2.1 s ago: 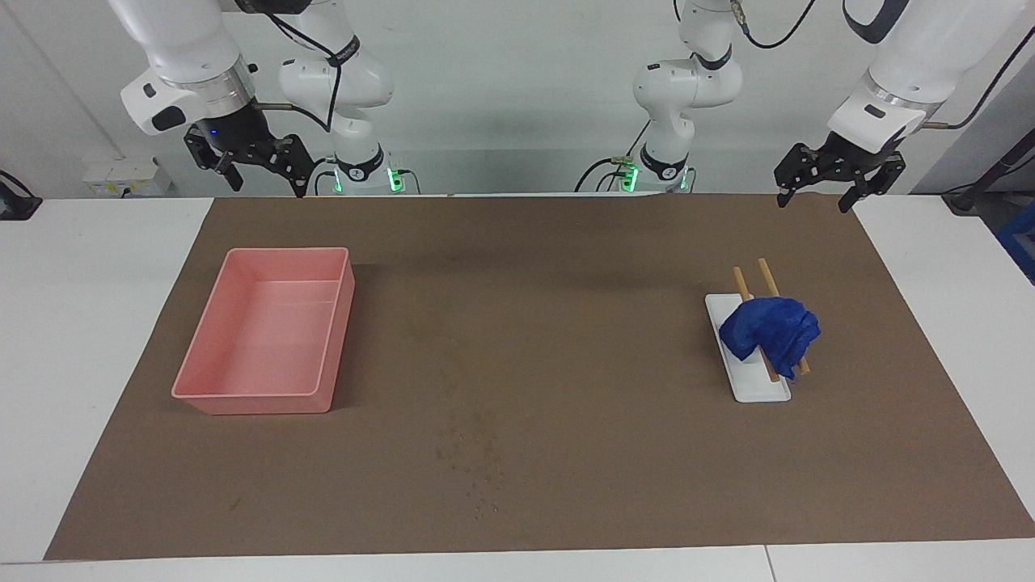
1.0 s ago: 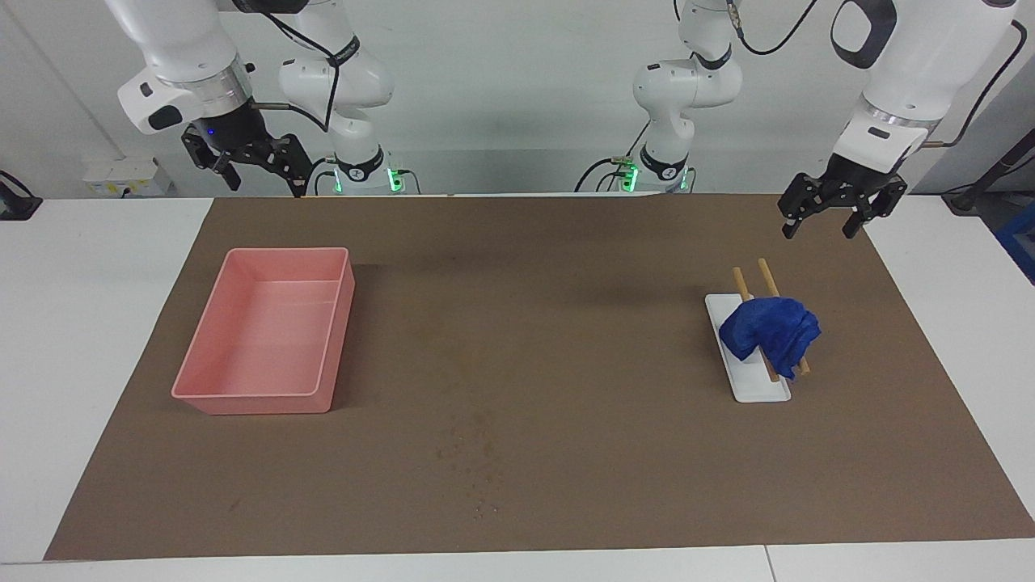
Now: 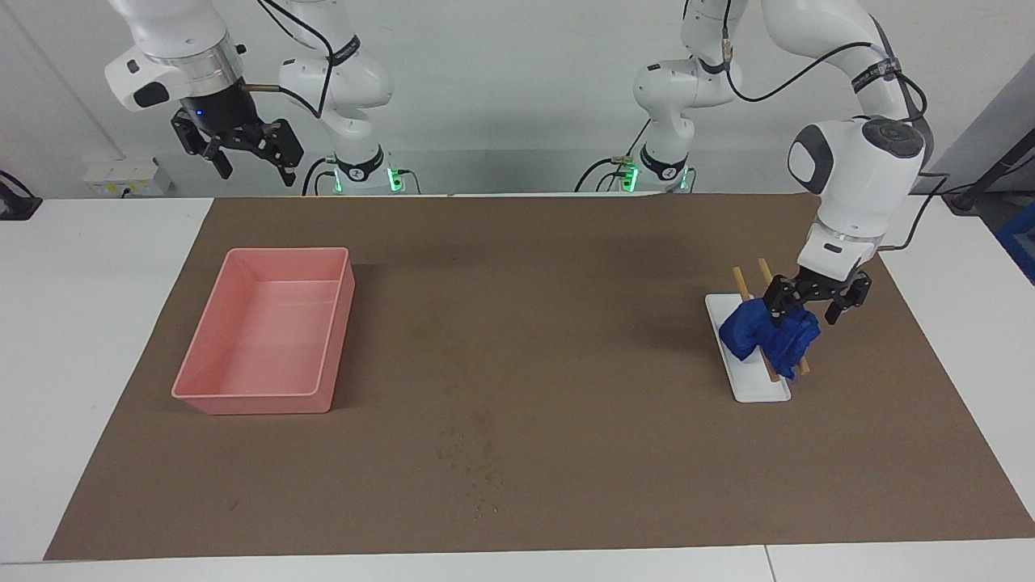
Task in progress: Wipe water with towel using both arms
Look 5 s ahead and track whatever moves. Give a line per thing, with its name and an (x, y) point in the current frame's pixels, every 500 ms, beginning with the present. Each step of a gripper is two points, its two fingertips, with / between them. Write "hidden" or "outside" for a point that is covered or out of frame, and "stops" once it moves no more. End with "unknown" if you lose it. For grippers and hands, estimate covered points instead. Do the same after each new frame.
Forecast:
blue towel: (770, 333) (769, 333) (768, 333) (766, 330) (763, 313) (728, 292) (666, 276) (619, 279) (568, 280) (533, 255) (523, 233)
robot's left gripper: (780, 325)/(831, 321) (776, 334)/(826, 329) (782, 340)/(811, 337) (796, 336)/(804, 336) (795, 307)/(801, 306) (758, 272)/(761, 268) (687, 257)/(687, 252) (637, 257)/(634, 251) (582, 257)/(579, 250) (533, 227)/(530, 220) (530, 206)/(527, 200)
robot's right gripper: (231, 174)/(289, 182) (235, 182)/(293, 189) (229, 201)/(287, 209) (234, 204)/(291, 212) (236, 203)/(293, 211) (237, 203)/(295, 211) (266, 204)/(321, 206) (327, 200)/(378, 200) (406, 186)/(442, 200) (478, 181)/(494, 207) (510, 180)/(526, 207)

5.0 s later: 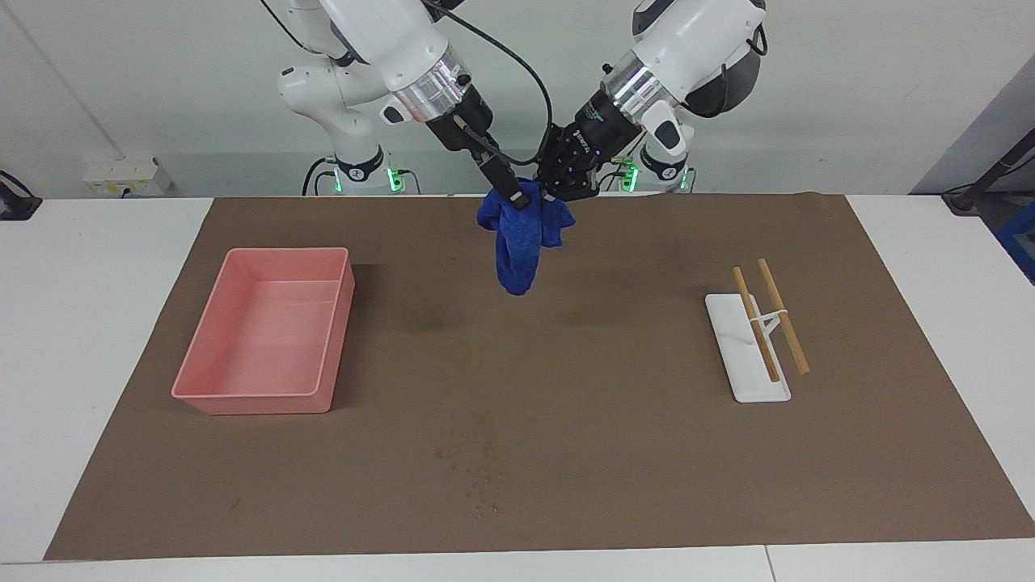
blue towel: (522, 231) (523, 225) (527, 223) (522, 224) (512, 236) (496, 285) (491, 369) (483, 412) (486, 405) (478, 384) (464, 364)
robot's left gripper: (530, 206)/(527, 200) (529, 190)/(526, 184) (531, 190)/(529, 184) (532, 191)/(528, 182) (556, 210)/(539, 177) (661, 251)/(624, 213) (744, 267)/(719, 238) (761, 273)/(777, 255) (761, 257)/(813, 251) (758, 217)/(815, 218) (757, 216)/(814, 217)
robot's right gripper: (511, 180)/(526, 207) (513, 201)/(523, 226) (520, 216)/(525, 227) (516, 217)/(520, 223) (507, 226)/(513, 231) (493, 275)/(498, 279) (493, 371)/(501, 374) (483, 409)/(493, 410) (482, 387)/(491, 389) (465, 368)/(474, 370) (449, 348)/(458, 351)

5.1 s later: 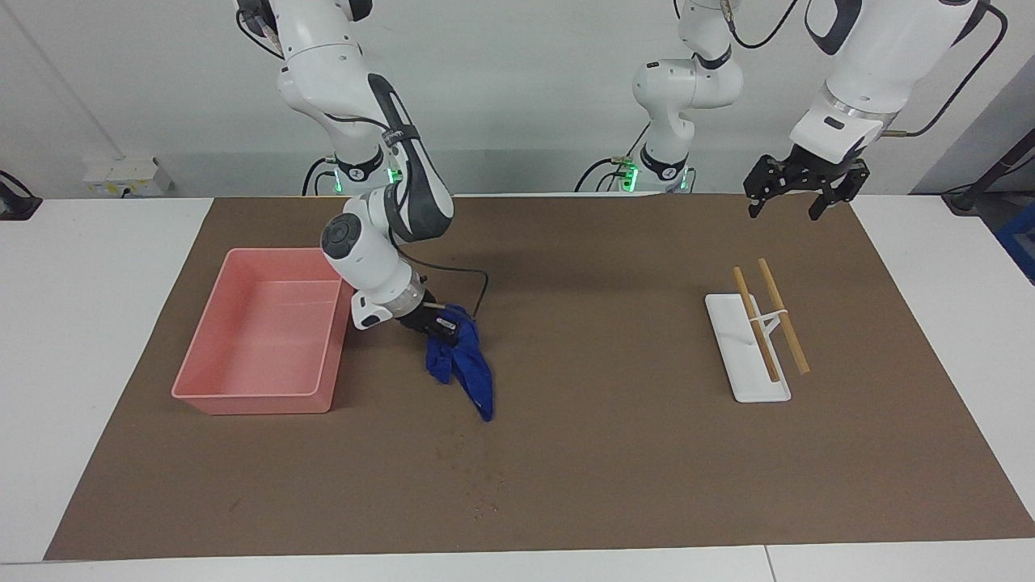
blue towel: (461, 359) (442, 324) (430, 298) (422, 270) (362, 256) (296, 252) (268, 310) (290, 332) stops
robot's right gripper: (447, 343)/(456, 346) (429, 310)/(437, 313) (418, 283)/(426, 286) (416, 264)/(425, 267) (368, 223)/(378, 226) (281, 237)/(294, 239) (259, 296)/(272, 297) (271, 316)/(293, 318) (240, 272)/(289, 276) (229, 217)/(283, 224) (224, 199)/(281, 209)

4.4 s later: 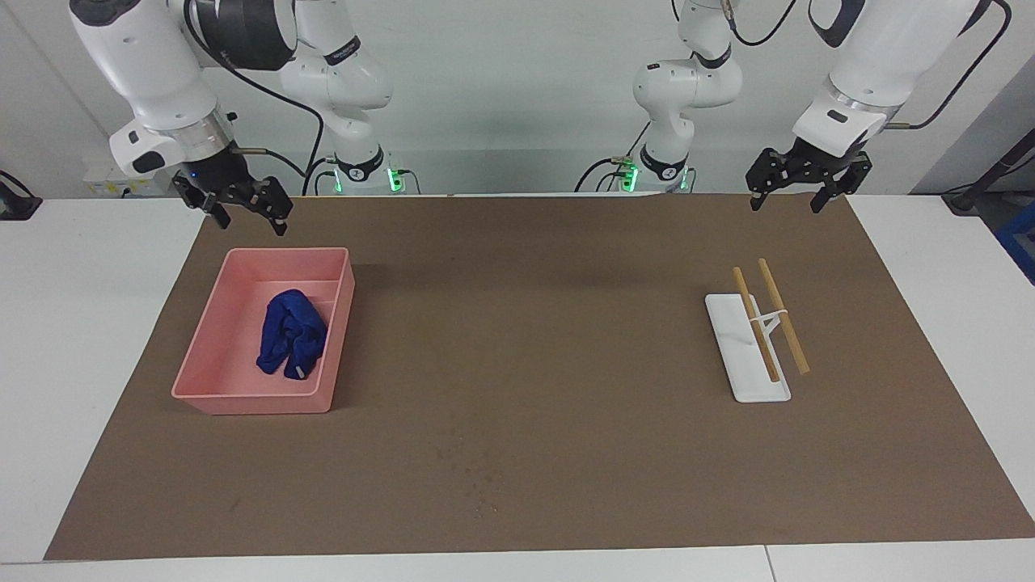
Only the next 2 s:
robot's right gripper: (229, 226)/(282, 232) (228, 201)/(285, 211) (222, 191)/(279, 201) stops

